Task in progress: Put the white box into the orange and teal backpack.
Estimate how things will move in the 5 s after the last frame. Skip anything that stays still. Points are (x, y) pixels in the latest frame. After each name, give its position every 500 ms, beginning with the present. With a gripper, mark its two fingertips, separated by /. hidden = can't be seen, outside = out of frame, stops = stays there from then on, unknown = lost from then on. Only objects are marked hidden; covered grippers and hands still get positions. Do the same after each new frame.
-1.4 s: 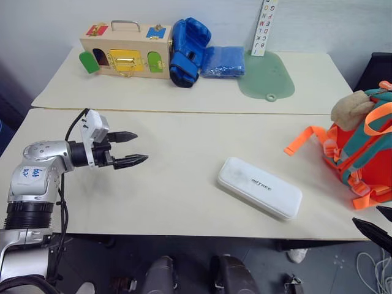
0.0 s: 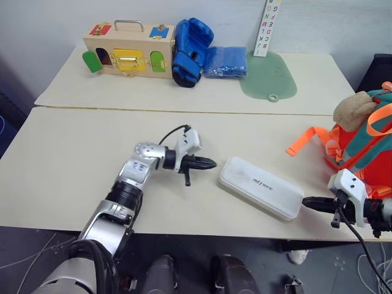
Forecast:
white box: (260, 187) (238, 178) (226, 172) (224, 171) (223, 171) (223, 169) (226, 164) (214, 146) (199, 123) (186, 122) (172, 114)
orange and teal backpack: (371, 146) (371, 146) (371, 146) (371, 146) (371, 146) (371, 146) (371, 146) (371, 146) (370, 144) (367, 137) (348, 132)
beige plush zipper charm: (351, 110) (351, 110) (351, 110) (351, 110) (351, 110) (351, 110) (351, 110) (351, 110) (350, 109) (343, 101) (307, 107)
left gripper: (217, 165)/(216, 164) (194, 171)/(193, 170) (178, 158)/(177, 157) (186, 168)/(185, 167) (184, 162)/(181, 164) (209, 162)/(205, 169) (216, 159)/(211, 168) (203, 144)/(199, 153) (187, 124)/(184, 131) (180, 124)/(175, 123) (167, 117)/(162, 115)
right gripper: (302, 202)/(303, 200) (277, 186)/(277, 185) (265, 177)/(266, 176) (262, 172)/(262, 170) (260, 175)/(260, 173) (260, 174)/(260, 172) (261, 174)/(262, 172) (280, 179)/(287, 177) (340, 164)/(375, 161) (317, 135)/(353, 128) (288, 139)/(313, 127)

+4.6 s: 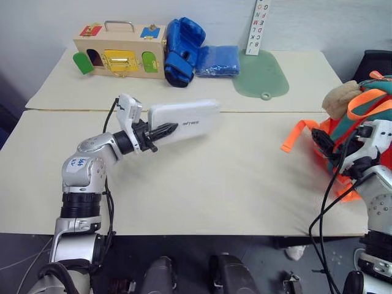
white box: (184, 122) (170, 112) (196, 88) (215, 100) (226, 119) hidden hidden hidden hidden hidden hidden
orange and teal backpack: (366, 136) (343, 131) (300, 142) (301, 143) (303, 144) (295, 140) (295, 138) (297, 136) (295, 136) (282, 138) (289, 135)
beige plush zipper charm: (341, 100) (299, 108) (253, 138) (255, 141) (258, 145) (243, 143) (243, 135) (250, 130) (241, 126) (193, 124) (212, 158)
left gripper: (178, 124)/(173, 122) (164, 116)/(159, 113) (183, 94)/(177, 92) (202, 106)/(198, 102) (216, 124)/(214, 115) (260, 127)/(259, 119) (209, 128)/(208, 99) (247, 147)/(241, 119) (234, 135)/(232, 123) (183, 127)/(183, 119) (205, 162)/(203, 155)
right gripper: (312, 129)/(349, 121) (282, 142)/(304, 129) (277, 183)/(290, 161) (277, 185)/(290, 163) (276, 184)/(289, 164) (260, 179)/(275, 160) (257, 175)/(273, 157) (255, 172)/(271, 155) (256, 174)/(272, 157) (263, 178)/(277, 163) (263, 167)/(280, 153)

